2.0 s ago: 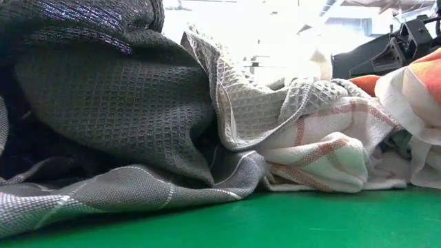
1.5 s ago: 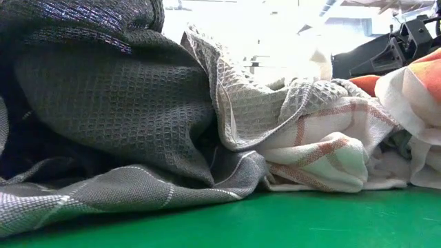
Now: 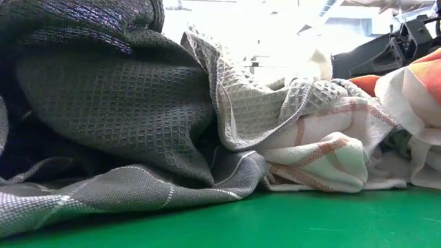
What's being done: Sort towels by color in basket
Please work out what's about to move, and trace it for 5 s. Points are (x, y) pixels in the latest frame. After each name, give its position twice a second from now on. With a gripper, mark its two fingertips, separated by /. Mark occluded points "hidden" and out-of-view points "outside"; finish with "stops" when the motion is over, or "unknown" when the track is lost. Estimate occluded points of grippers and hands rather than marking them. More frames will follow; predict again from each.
dark gray waffle towel: (107, 83) (107, 83) (107, 83) (107, 83) (107, 83) (107, 83) (107, 83) (107, 82) (95, 49) (74, 20) (84, 33)
charcoal towel: hidden hidden hidden hidden hidden hidden hidden (164, 45) (154, 51) (147, 61) (143, 58)
light gray waffle towel: (256, 100) (256, 100) (256, 100) (256, 100) (256, 100) (256, 100) (256, 100) (256, 100) (239, 100) (231, 110) (235, 118)
robot's left gripper: (119, 60)/(119, 60) (123, 50)/(123, 49) (124, 52)/(124, 51) (122, 28)/(122, 28) (132, 29)/(132, 27) (152, 22)/(154, 5) (163, 83)/(169, 71) (176, 109)/(177, 107) outside outside outside
robot's right gripper: (347, 77)/(347, 93) (347, 36)/(343, 62) (354, 13)/(345, 43) (346, 39)/(344, 68) (338, 18)/(338, 44) (298, 8)/(303, 29) (291, 10)/(295, 29) (296, 6)/(297, 26) (294, 8)/(298, 26) (285, 8)/(290, 24) outside/(257, 5)

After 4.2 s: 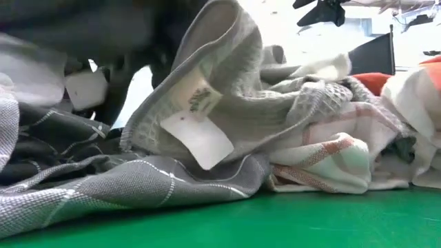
dark gray waffle towel: (86, 26) (65, 17) (97, 45) (129, 73) (141, 88) (142, 94) (144, 99) (146, 100) stops
charcoal towel: (148, 55) (146, 65) (141, 53) (136, 40) (133, 37) (138, 39) (175, 37) (156, 28) (95, 17) (68, 31) (132, 26)
light gray waffle towel: (227, 100) (233, 117) (236, 118) (239, 119) stops
white towel: (398, 110) (385, 109) stops
robot's left gripper: outside outside outside outside outside (175, 14)/outside outside outside outside outside outside
robot's right gripper: (290, 9)/(295, 26) outside/(280, 15) outside/(255, 2) (260, 3)/(263, 19) (273, 6)/(276, 21) (275, 5)/(276, 20) (275, 5)/(276, 19) (274, 5)/(276, 19) (269, 1)/(271, 16) outside/(268, 12) outside/(267, 11)

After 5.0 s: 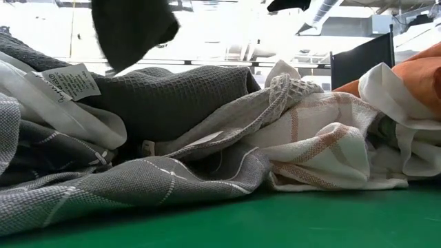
charcoal towel: (132, 26) (113, 37) (130, 45) (143, 46) (108, 43) (109, 47) (136, 57) (110, 67) (96, 80) hidden hidden
robot's left gripper: outside outside outside outside outside outside (126, 15)/(126, 15) (119, 35)/(119, 35) (104, 57)/(104, 57) (100, 92)/(100, 92) (102, 105)/(102, 105)

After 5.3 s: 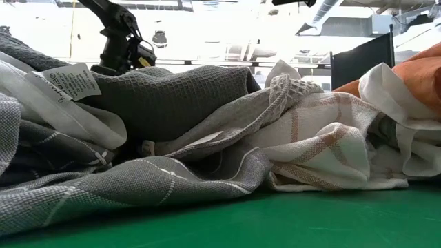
robot's left gripper: (96, 110)/(96, 108) (105, 90)/(106, 89) (133, 94)/(134, 95) (136, 99)/(139, 99) (138, 96)/(138, 96) (102, 95)/(102, 95) (98, 109)/(98, 111) (94, 142)/(93, 142) (92, 121)/(91, 121) (123, 100)/(124, 100) (132, 106)/(136, 107)

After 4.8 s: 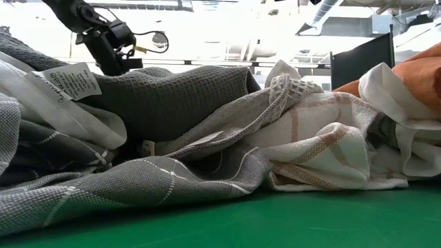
white towel: (385, 109) (385, 109) (385, 109) (385, 109) (385, 109) (385, 109) (385, 109) (385, 109) (385, 109) (376, 76) (205, 22)
orange towel: (412, 81) (412, 81) (412, 81) (412, 81) (412, 81) (412, 81) (412, 81) (412, 81) (412, 81) (415, 59) (415, 124)
robot's left gripper: (133, 103)/(136, 103) (133, 112)/(137, 112) (119, 122)/(121, 122) (114, 104)/(117, 104) (136, 58)/(137, 56) (148, 27)/(149, 24) (149, 1)/outside outside outside outside outside
robot's right gripper: outside/(272, 0) outside outside outside outside/(270, 1) outside/(260, 11) (283, 34)/(277, 53) (287, 75)/(280, 86) (284, 92)/(284, 93) outside outside

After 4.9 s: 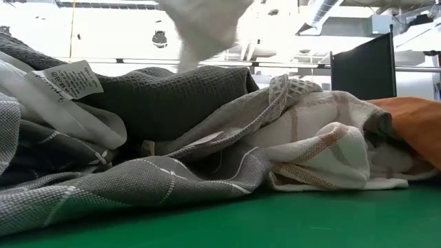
white towel: (205, 21) (205, 29) (193, 36) (180, 43) (169, 49) (180, 72) hidden hidden hidden hidden hidden
robot's right gripper: outside outside outside outside outside (184, 30)/(184, 30) (187, 83)/(187, 83) (175, 86)/(175, 87) (185, 78)/(192, 90) (172, 89)/(180, 95) (175, 110)/(181, 111)

